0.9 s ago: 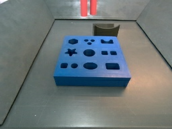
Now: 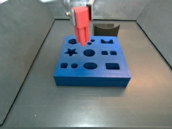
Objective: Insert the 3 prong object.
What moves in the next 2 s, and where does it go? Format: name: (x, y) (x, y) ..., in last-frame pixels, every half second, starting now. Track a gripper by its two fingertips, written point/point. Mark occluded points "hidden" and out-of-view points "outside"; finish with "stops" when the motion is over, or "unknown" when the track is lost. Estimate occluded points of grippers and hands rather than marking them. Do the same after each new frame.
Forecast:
red three-prong peg: (81, 25) (86, 28) (90, 28) (90, 32) (90, 34)
robot gripper: (74, 25)/(90, 19) (79, 29)/(94, 22) (84, 29)/(97, 24) (84, 33)/(98, 29) (84, 36)/(98, 33)

